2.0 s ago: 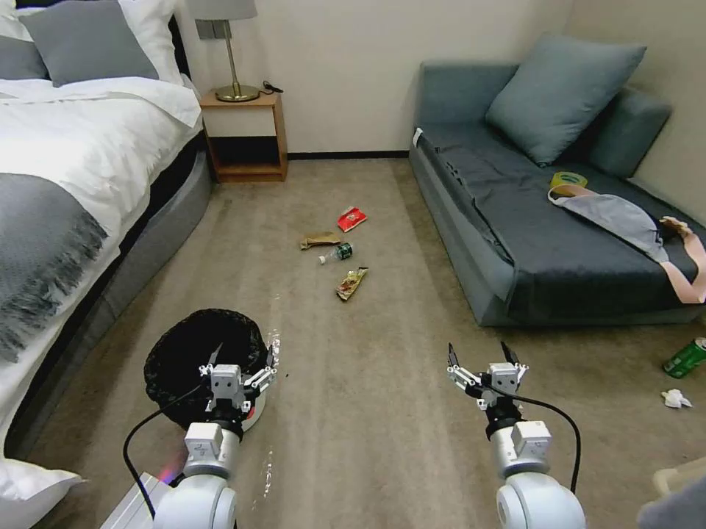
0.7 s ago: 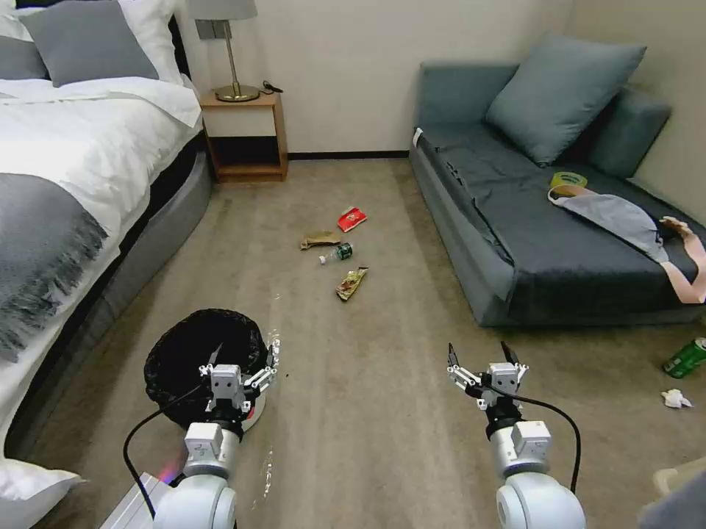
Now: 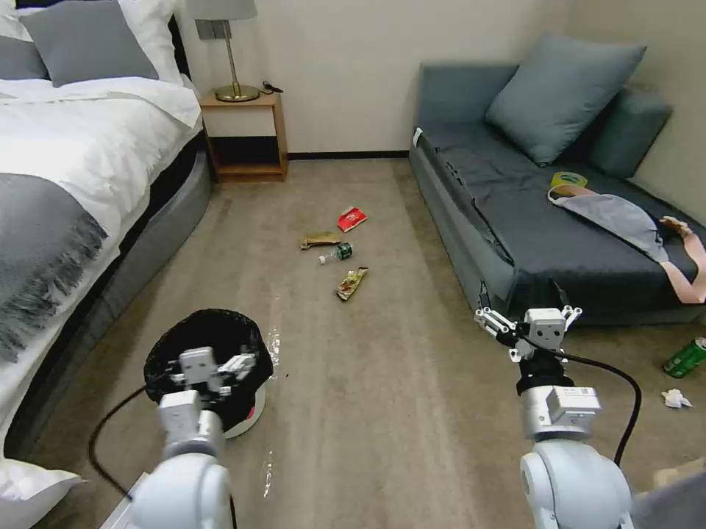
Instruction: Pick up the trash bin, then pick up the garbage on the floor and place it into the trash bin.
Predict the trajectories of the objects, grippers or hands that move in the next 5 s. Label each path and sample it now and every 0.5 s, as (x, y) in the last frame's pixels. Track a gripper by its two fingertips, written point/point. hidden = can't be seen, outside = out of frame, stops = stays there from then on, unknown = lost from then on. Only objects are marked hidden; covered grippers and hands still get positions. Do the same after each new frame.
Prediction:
trash bin with black liner: (210, 373) (210, 373) (210, 373) (210, 373) (210, 373) (207, 370) (204, 365) (201, 357) stops
yellow snack wrapper: (352, 283) (352, 283) (352, 283) (352, 283) (352, 283) (352, 283) (352, 283) (352, 283) (352, 283) (352, 293) (352, 317)
clear plastic bottle with green label: (338, 253) (338, 253) (338, 253) (338, 253) (338, 253) (338, 253) (338, 253) (338, 253) (338, 253) (337, 261) (336, 280)
robot's left gripper: (195, 352)/(248, 343) (111, 387)/(167, 363) (112, 394)/(162, 367) (134, 400)/(179, 374) (147, 396)/(176, 379) (160, 389)/(165, 386) (151, 379)/(153, 377) (139, 361)/(141, 360) stops
robot's right gripper: (550, 284)/(484, 286) (543, 284)/(478, 286) (540, 282)/(476, 286) (541, 282)/(477, 285) (540, 282)/(476, 285) (547, 282)/(481, 286) (549, 276)/(483, 276) (571, 250)/(502, 249) (579, 246)/(509, 245) (573, 248)/(505, 248) (571, 249)/(503, 249)

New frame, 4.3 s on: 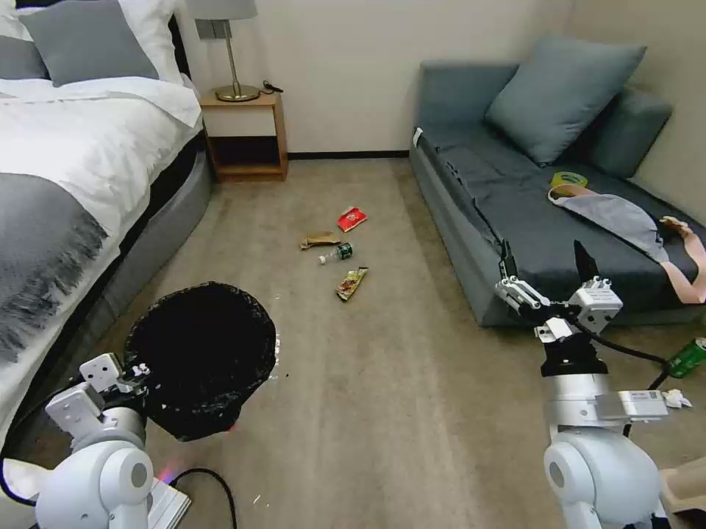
trash bin with black liner: (200, 359) (199, 359) (199, 358) (198, 357) (198, 356) (198, 355) (198, 354) (201, 352) (205, 350) (201, 348) (197, 345)
yellow snack wrapper: (352, 283) (352, 308) (351, 332) (351, 356) (351, 381) (351, 405) (351, 422) stops
clear plastic bottle with green label: (338, 253) (337, 273) (336, 292) (335, 311) (334, 331) (333, 350) (332, 363) stops
robot's left gripper: (137, 362)/(139, 361) (138, 361)/(140, 360) (138, 360)/(140, 360) (137, 360)/(138, 359) (134, 359)/(136, 358) (134, 358)/(136, 357) (135, 358)/(137, 357) (137, 355)/(139, 355) (145, 351)/(146, 350) (142, 350)/(144, 349) (133, 345)/(135, 344)
robot's right gripper: (575, 247)/(506, 247) (573, 249)/(504, 248) (570, 249)/(502, 249) (569, 249)/(501, 248) (567, 249)/(499, 249) (565, 249)/(498, 250) (562, 250)/(495, 250) (547, 249)/(483, 250) (488, 266)/(438, 263) (431, 297)/(388, 292) (395, 357)/(355, 354)

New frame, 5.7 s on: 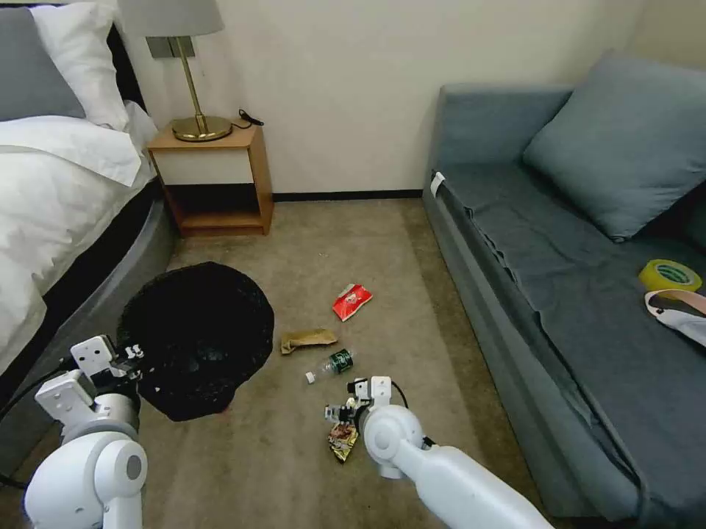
trash bin with black liner: (195, 341) (193, 343) (192, 345) (189, 346) (189, 346) (190, 347) (191, 348) (192, 349) (195, 352) (201, 356) (208, 363)
yellow snack wrapper: (351, 425) (351, 425) (351, 425) (351, 425) (350, 425) (348, 424) (345, 423) (343, 421) (347, 402) (356, 371) (346, 314)
robot's left gripper: (130, 340)/(132, 339) (125, 344)/(127, 344) (128, 345)/(130, 345) (123, 346)/(125, 345) (123, 346)/(125, 346) (125, 346)/(126, 345) (127, 348)/(129, 348) (127, 350)/(128, 349) (128, 349)/(130, 348) (139, 353)/(141, 352) (147, 358)/(149, 357)
robot's right gripper: (368, 407)/(329, 407) (366, 429)/(328, 429) (369, 431)/(332, 432) (372, 435)/(336, 437) (372, 433)/(338, 435) (367, 434)/(343, 435) (352, 439)/(340, 440) (342, 435)/(342, 435) (345, 420)/(345, 420) (358, 389)/(358, 389) (353, 331)/(352, 331)

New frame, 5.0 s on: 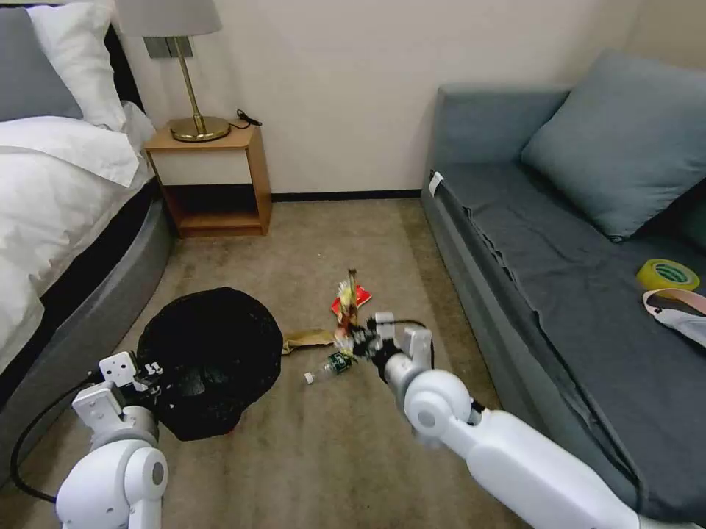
trash bin with black liner: (208, 363) (215, 367) (218, 365) (217, 363) (206, 361) (193, 364) stops
yellow snack wrapper: (346, 314) (272, 303) (223, 340) (215, 357) (206, 389) (193, 389) stops
clear plastic bottle with green label: (330, 366) (330, 366) (330, 366) (330, 366) (330, 366) (330, 366) (330, 366) (330, 370) (331, 393) (331, 413) (332, 422)
robot's left gripper: (147, 358)/(149, 357) (154, 363)/(155, 362) (159, 360)/(161, 360) (158, 359)/(160, 358) (144, 359)/(146, 358) (128, 362)/(130, 361) stops
robot's right gripper: (353, 331)/(352, 331) (274, 312)/(274, 312) (230, 359)/(230, 359) (235, 357)/(223, 362) (281, 288)/(242, 303) (482, 210)/(424, 217) (500, 277)/(439, 275) (487, 281)/(427, 282) (481, 282)/(422, 283) (478, 282)/(420, 284) (451, 269)/(395, 284)

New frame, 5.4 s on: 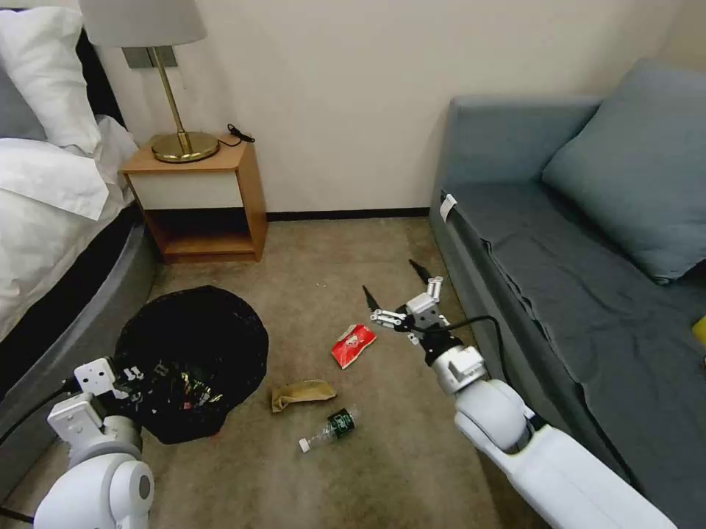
clear plastic bottle with green label: (332, 429) (332, 429) (332, 429) (332, 429) (332, 429) (332, 429) (333, 415) (335, 398) (336, 380) (281, 341) (220, 317)
robot's left gripper: (126, 361)/(127, 360) (123, 363)/(124, 362) (120, 362)/(122, 361) (113, 363)/(115, 362) (110, 364)/(112, 363) (111, 363)/(113, 362) (113, 363)/(114, 362) (112, 364)/(114, 363) (115, 366)/(117, 365) (121, 370)/(123, 369) (126, 369)/(128, 368)
robot's right gripper: (408, 264)/(364, 291) (354, 333)/(337, 371) (341, 375)/(337, 416) (336, 395)/(339, 435) (330, 405)/(335, 445) (339, 402)/(343, 440) (341, 413)/(343, 437) (337, 421)/(337, 429) (345, 383)/(344, 391) (319, 317)/(317, 326) (240, 328)/(235, 339)

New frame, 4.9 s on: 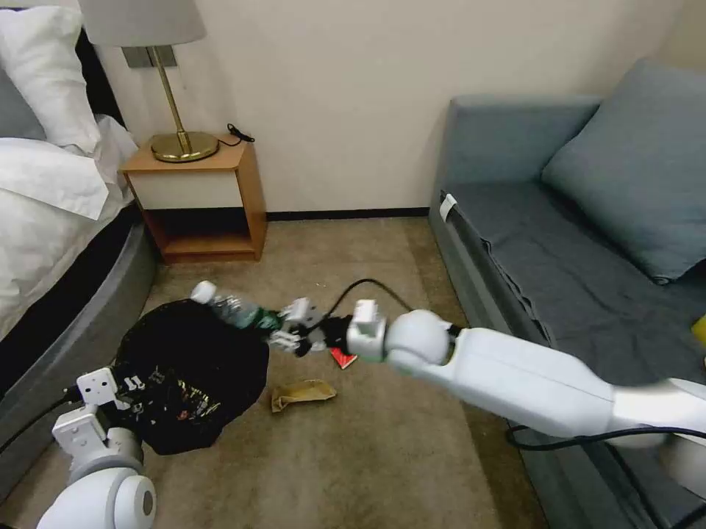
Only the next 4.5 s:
yellow snack wrapper: (191, 400) (192, 400) (183, 397) (175, 394) (174, 393) (176, 391) (176, 390) stops
clear plastic bottle with green label: (237, 310) (192, 332) (193, 368) (199, 388) (199, 389) (203, 387) (202, 386) stops
robot's right gripper: (262, 318)/(258, 328) (208, 347)/(203, 357) (214, 336)/(196, 370) (227, 301)/(199, 346) (382, 199)/(337, 228) (518, 205)/(454, 215) (481, 264)/(421, 268) (460, 270)/(403, 278) stops

